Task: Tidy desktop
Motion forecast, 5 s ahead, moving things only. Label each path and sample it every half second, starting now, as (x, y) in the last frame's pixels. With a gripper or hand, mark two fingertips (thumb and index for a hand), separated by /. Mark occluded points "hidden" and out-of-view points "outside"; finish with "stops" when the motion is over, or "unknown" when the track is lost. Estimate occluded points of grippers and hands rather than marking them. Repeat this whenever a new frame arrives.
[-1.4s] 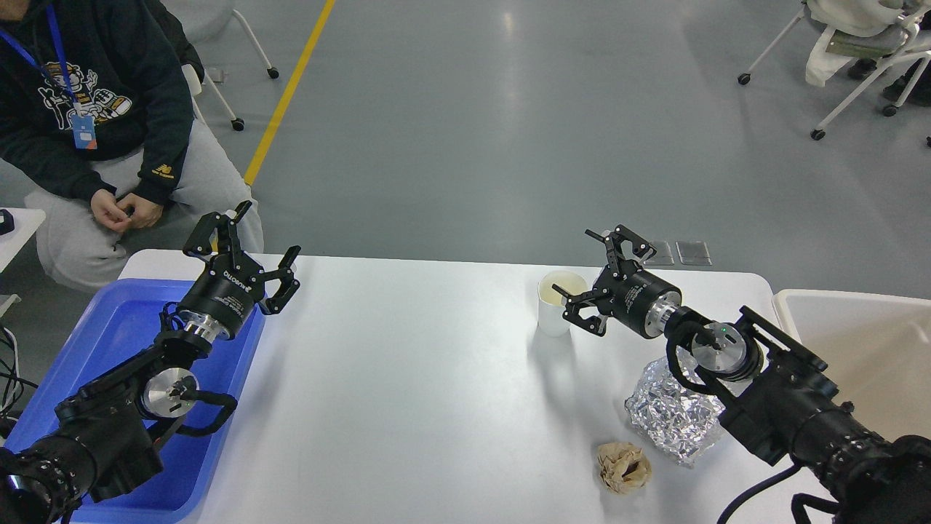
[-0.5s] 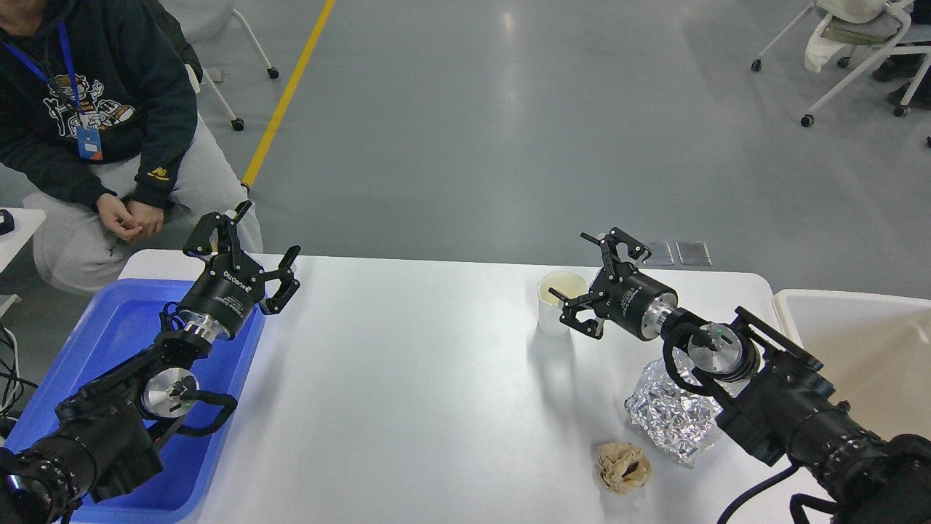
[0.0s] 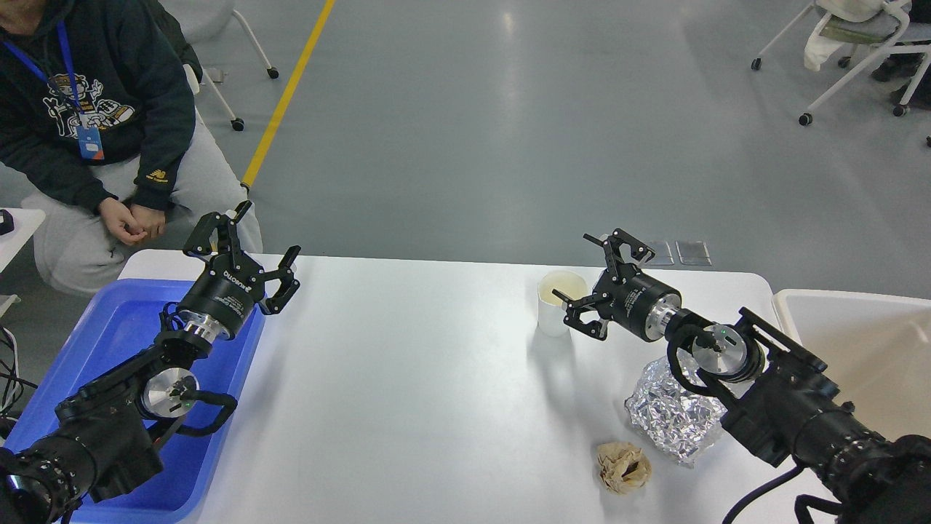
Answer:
hand on the left: (140, 229)/(138, 239) (135, 213)/(137, 225) (130, 197)/(136, 211) (174, 111)/(184, 122) (163, 76)/(169, 87) (156, 53)/(161, 65) (155, 52)/(160, 63) (159, 59)/(164, 68) stops
robot's right gripper: (591, 238)/(561, 287) (603, 219)/(580, 273) (604, 232)/(599, 291) (644, 261)/(655, 317) (644, 250)/(665, 303) (593, 253)/(629, 292) (532, 251)/(574, 279) (522, 253)/(567, 277) (538, 251)/(586, 269) (559, 268)/(607, 284) (559, 284)/(607, 300)

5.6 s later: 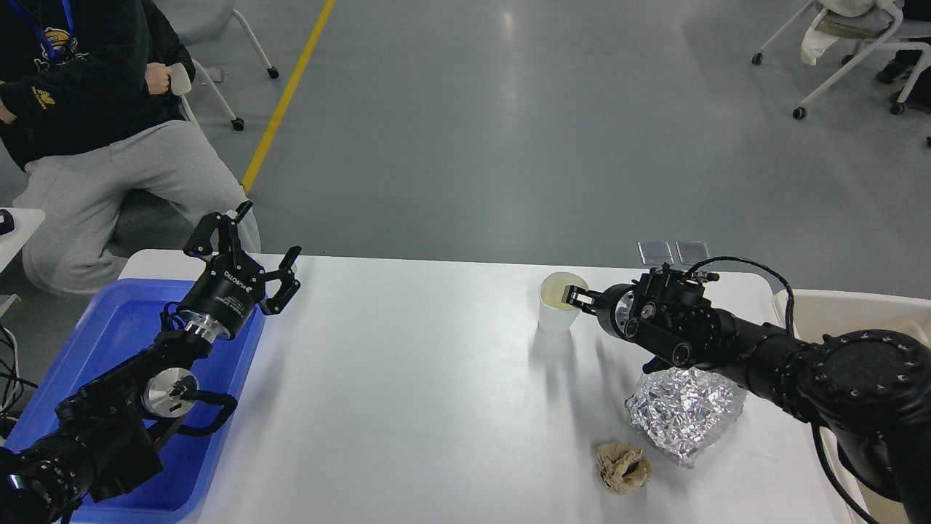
white paper cup: (560, 301) (564, 301) (579, 272) (662, 198) (812, 172) (907, 270) (919, 360) (911, 406) hidden hidden hidden
robot's right gripper: (574, 289)/(594, 297) (579, 297)/(579, 297) (592, 270)/(592, 270) (663, 204)/(663, 204) (845, 175)/(845, 175) outside outside outside outside (923, 360)/(926, 418) (807, 237)/(785, 289)

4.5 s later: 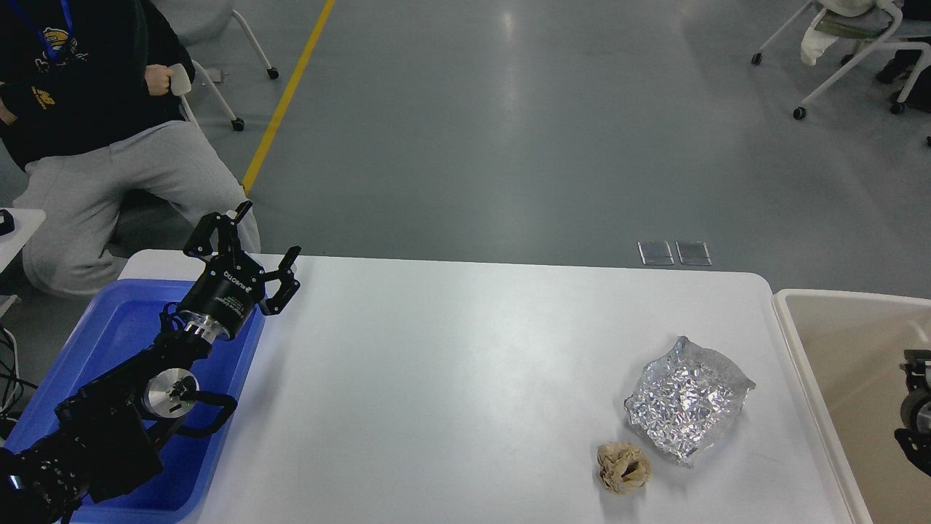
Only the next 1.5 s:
robot's right gripper: (920, 355)/(922, 412) (800, 230)/(777, 282) (680, 140)/(647, 195) (602, 151)/(564, 203)

